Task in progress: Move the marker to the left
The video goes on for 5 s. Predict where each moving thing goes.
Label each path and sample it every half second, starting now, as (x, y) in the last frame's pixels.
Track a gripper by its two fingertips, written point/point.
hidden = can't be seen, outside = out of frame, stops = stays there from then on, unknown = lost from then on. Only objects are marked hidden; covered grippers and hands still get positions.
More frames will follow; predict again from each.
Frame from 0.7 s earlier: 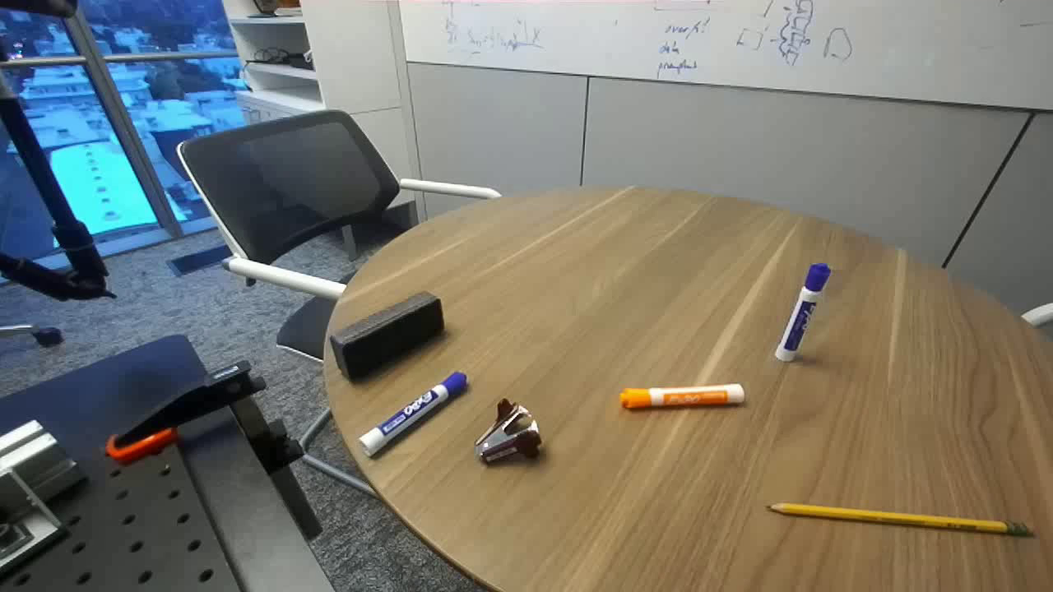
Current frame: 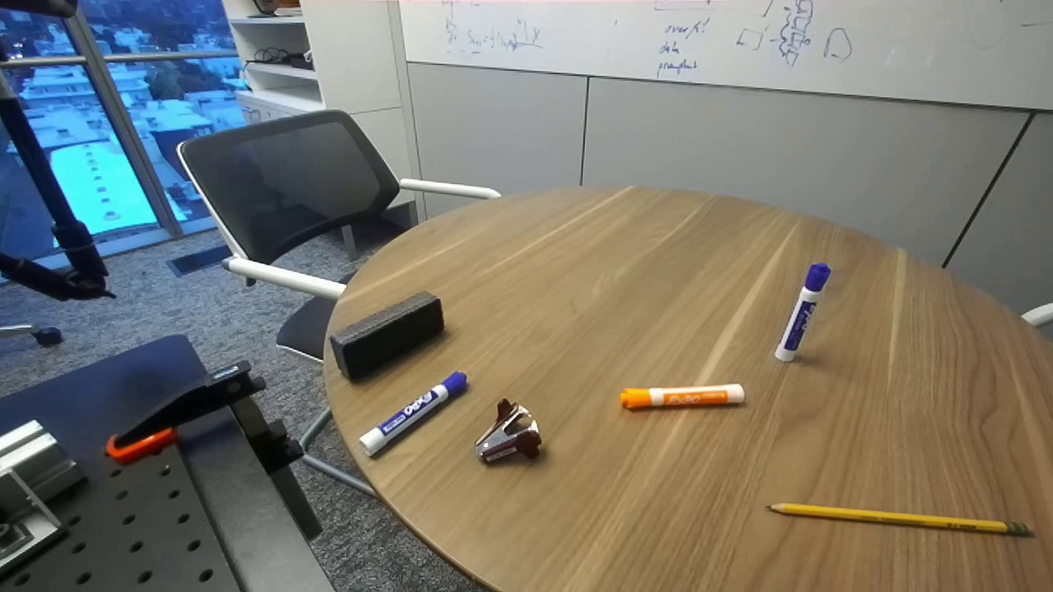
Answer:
blue and white marker: (803, 312) (803, 312) (803, 312) (803, 312) (803, 312) (803, 312) (803, 312) (803, 312) (804, 312) (801, 289) (747, 247)
gripper: outside outside outside outside (895, 93)/(744, 87) (896, 199)/(785, 176) (864, 281)/(782, 245) (843, 314)/(777, 276) (819, 318)/(784, 295) (820, 287)/(806, 279) (768, 188)/(753, 183)

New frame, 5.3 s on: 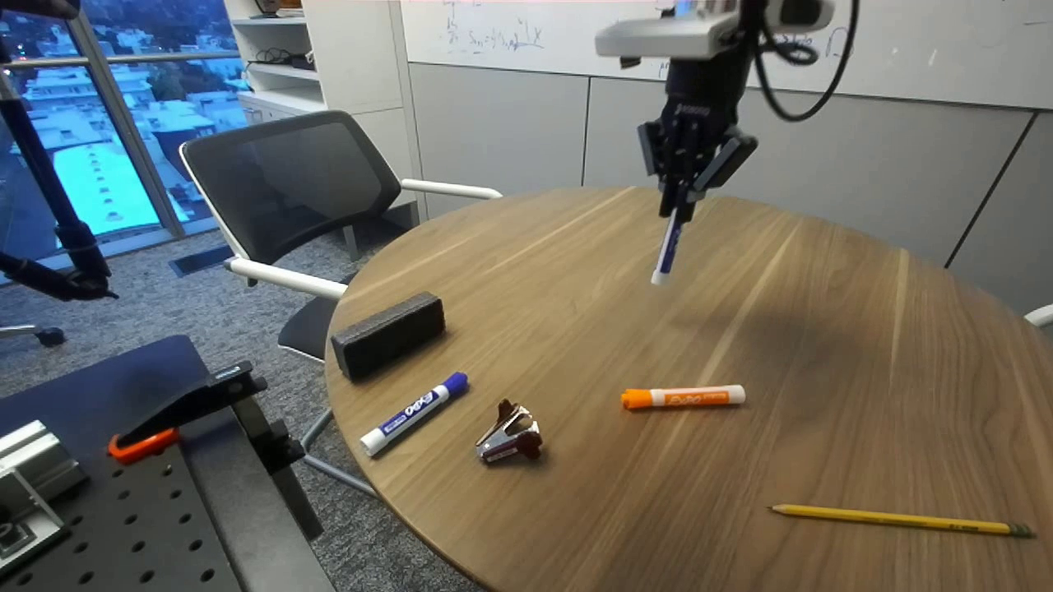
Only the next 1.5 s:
blue and white marker: (670, 242) (589, 283) (581, 276) (581, 294)
gripper: (680, 223)/(667, 219) (595, 281)/(585, 278) (595, 270)/(586, 267) (595, 299)/(585, 296)

